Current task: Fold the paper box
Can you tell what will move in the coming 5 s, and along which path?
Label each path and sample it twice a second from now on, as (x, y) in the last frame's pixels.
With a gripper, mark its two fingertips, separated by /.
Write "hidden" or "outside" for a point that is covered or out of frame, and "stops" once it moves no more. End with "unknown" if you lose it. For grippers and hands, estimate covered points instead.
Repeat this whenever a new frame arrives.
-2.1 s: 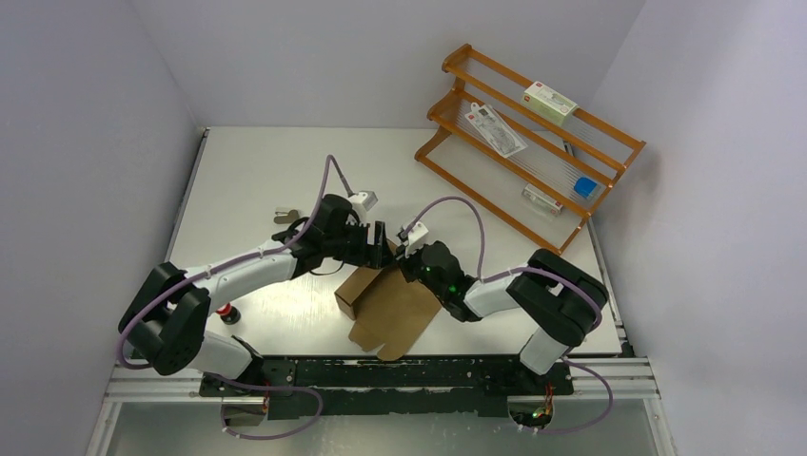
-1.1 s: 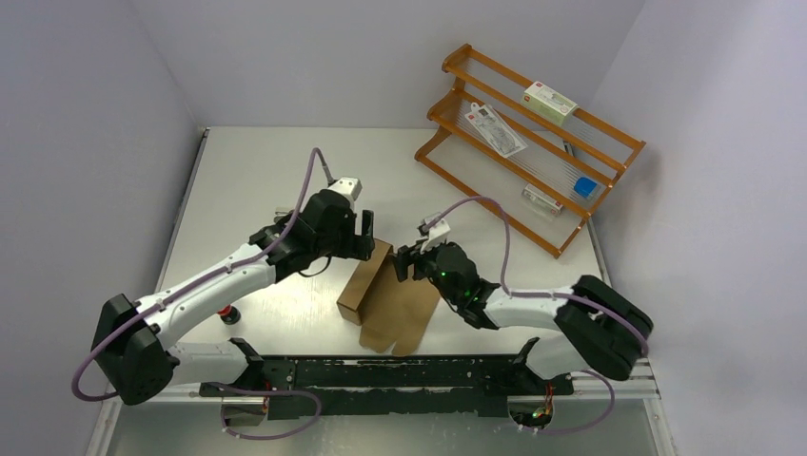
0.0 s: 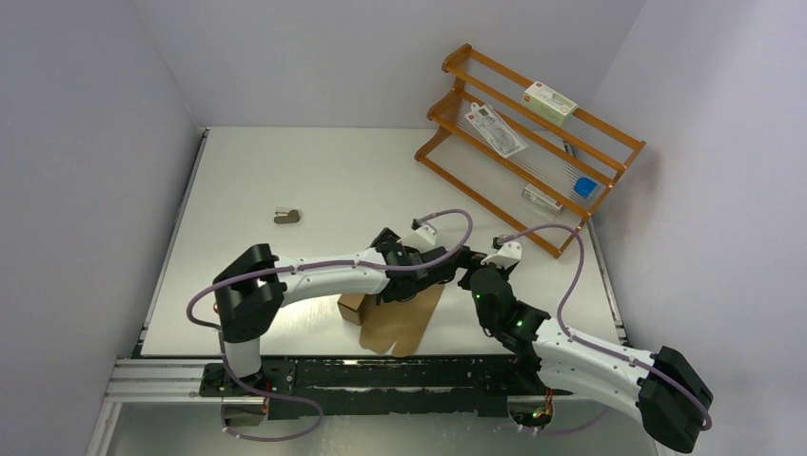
brown cardboard box: (391, 300) (380, 291) (369, 282) (367, 280) (368, 282) (375, 284) (380, 275) (374, 257) (369, 244) stops
robot's left gripper: (365, 254)/(384, 267) (368, 256)/(370, 258) (342, 252)/(342, 253) (341, 265)/(341, 265) (331, 255)/(352, 252) (276, 220)/(311, 216) (252, 220)/(291, 218) (265, 223)/(302, 225) (282, 226)/(315, 235) (286, 207)/(317, 222) (304, 209)/(327, 227)
robot's right gripper: (449, 251)/(482, 259) (450, 251)/(483, 259) (434, 238)/(469, 241) (397, 240)/(432, 237) (369, 246)/(406, 236) (380, 252)/(393, 247) (382, 238)/(382, 238) (370, 224)/(370, 224) (374, 239)/(377, 210) (416, 229)/(432, 206) (408, 232)/(418, 213)

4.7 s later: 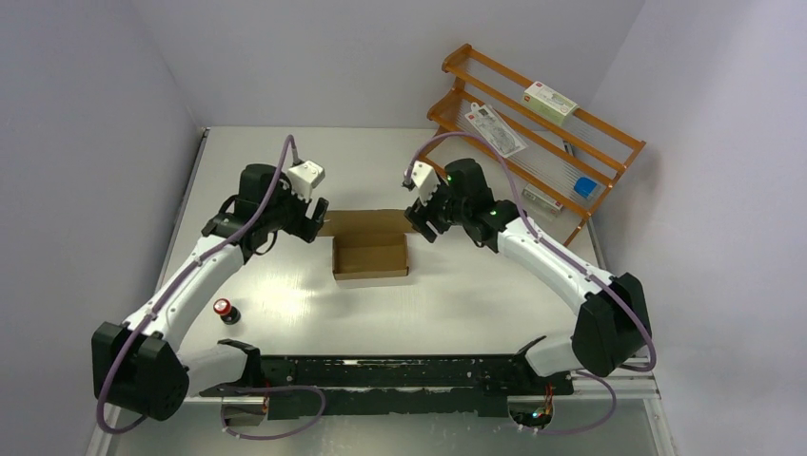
brown cardboard box: (369, 244) (369, 244) (368, 242) (370, 242) (371, 241) (371, 246) (377, 251) (375, 252) (374, 259) (373, 267) (373, 269)
robot's left gripper: (295, 205)/(322, 223) (313, 214)/(330, 229) (321, 219)/(329, 227) (325, 225)/(329, 229) (329, 230)/(329, 231) (331, 236)/(331, 236) (341, 239)/(342, 239) (345, 234)/(347, 234) (343, 246)/(346, 246) (336, 257)/(342, 258) (326, 261)/(344, 263)
robot's right gripper: (413, 226)/(427, 204) (409, 234)/(416, 221) (411, 229)/(412, 228) (411, 229)/(411, 229) (410, 228)/(410, 228) (406, 232)/(406, 232) (411, 239)/(411, 239) (413, 244)/(414, 244) (413, 255)/(415, 255) (407, 268)/(419, 268) (402, 272)/(435, 271)

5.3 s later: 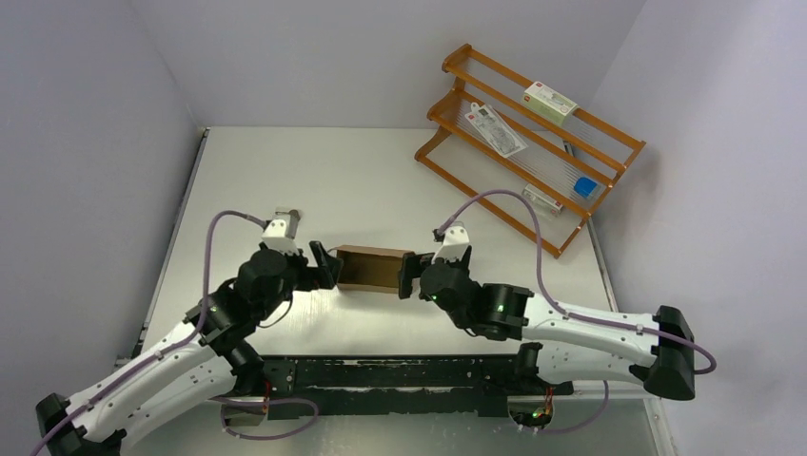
robot's left gripper: (310, 259)/(342, 260) (314, 216)/(350, 218) (322, 246)/(348, 249) (325, 277)/(343, 279) (327, 279)/(347, 281) (326, 270)/(345, 271) (335, 273)/(345, 273) (305, 242)/(335, 240) (299, 255)/(328, 250) (305, 256)/(333, 252) (315, 259)/(340, 257)
robot's right gripper: (399, 271)/(437, 265) (407, 232)/(446, 231) (404, 259)/(440, 255) (406, 278)/(439, 275) (404, 269)/(435, 264) (406, 270)/(435, 263) (403, 270)/(424, 265) (389, 276)/(415, 255) (380, 315)/(390, 284) (379, 305)/(384, 280) (374, 290)/(377, 273)

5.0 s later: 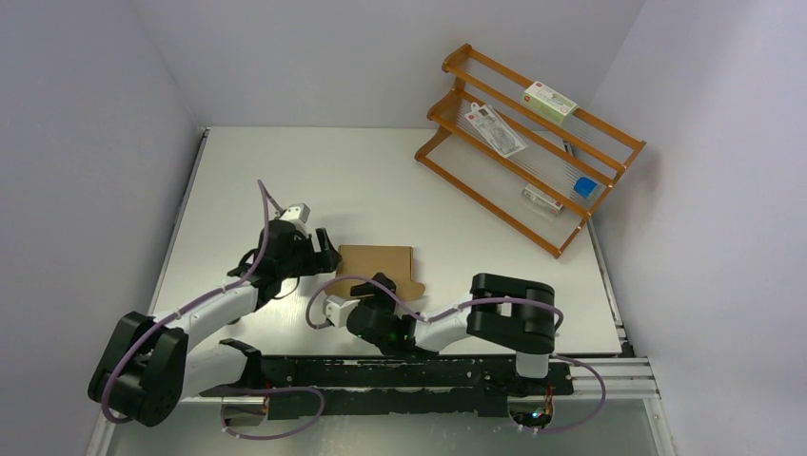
brown cardboard box: (375, 273) (375, 262) (377, 256) (378, 258) (379, 258) (380, 267) (380, 264) (380, 263) (378, 269) stops
robot's left gripper: (315, 258)/(340, 257) (308, 246)/(335, 244) (296, 242)/(324, 237) (294, 244)/(321, 239) (299, 250)/(325, 244) (309, 264)/(332, 255) (321, 271)/(339, 262) (333, 274)/(351, 266) (335, 275)/(354, 267) (336, 275)/(355, 265) (336, 271)/(353, 260)
robot's right gripper: (374, 289)/(377, 274) (371, 270)/(373, 264) (376, 262)/(377, 259) (376, 257)/(377, 256) (372, 265)/(376, 260) (365, 288)/(379, 265) (392, 238)/(413, 225) (397, 248)/(413, 244) (396, 257)/(401, 256) (396, 264)/(398, 264) (399, 266)/(401, 267)

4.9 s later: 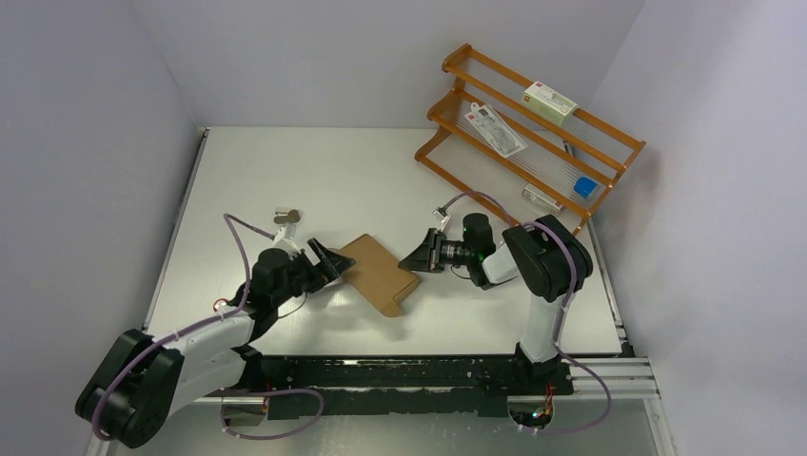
brown cardboard box: (376, 273) (375, 278) (377, 282) (377, 282) (377, 283) (375, 283) (379, 278) (389, 271) (393, 267) stops
robot's left gripper: (336, 272)/(353, 261) (344, 275)/(361, 263) (350, 268)/(367, 258) (343, 282)/(362, 271) (345, 283)/(364, 273) (342, 281)/(362, 270) (328, 283)/(342, 273) (338, 288)/(351, 281) (362, 284)/(375, 279) (373, 280)/(384, 276) (380, 283)/(391, 281)
robot's right gripper: (399, 265)/(401, 266) (401, 273)/(402, 274) (404, 263)/(410, 264) (404, 262)/(414, 263) (400, 274)/(408, 275) (400, 277)/(401, 277) (404, 273)/(406, 274) (407, 281)/(409, 282) (413, 256)/(418, 256) (406, 249)/(412, 247) (381, 254)/(386, 250)

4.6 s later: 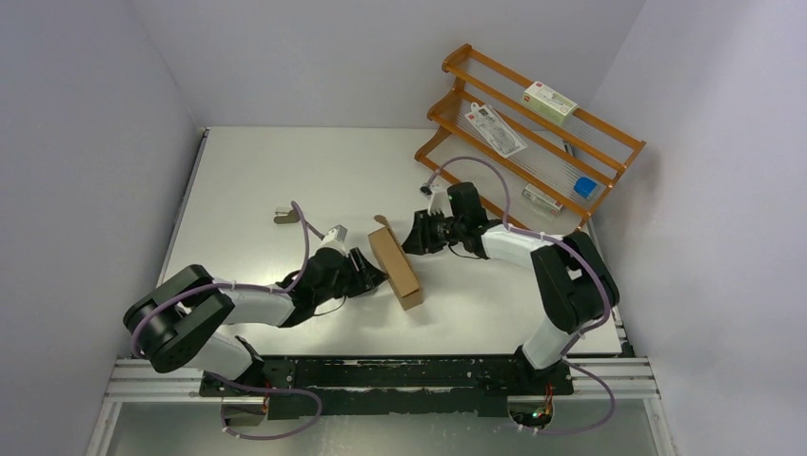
robot's left gripper: (376, 280)/(387, 276) (379, 283)/(390, 280) (368, 275)/(384, 272) (322, 232)/(355, 233) (319, 218)/(348, 230) (334, 217)/(355, 232) (334, 226)/(352, 239) (338, 234)/(352, 243) (346, 240)/(353, 245) stops
robot's right gripper: (400, 250)/(406, 248) (379, 253)/(385, 249) (392, 226)/(409, 216) (430, 228)/(457, 216) (438, 256)/(461, 246) (429, 264)/(443, 257) (431, 262)/(437, 259) stops

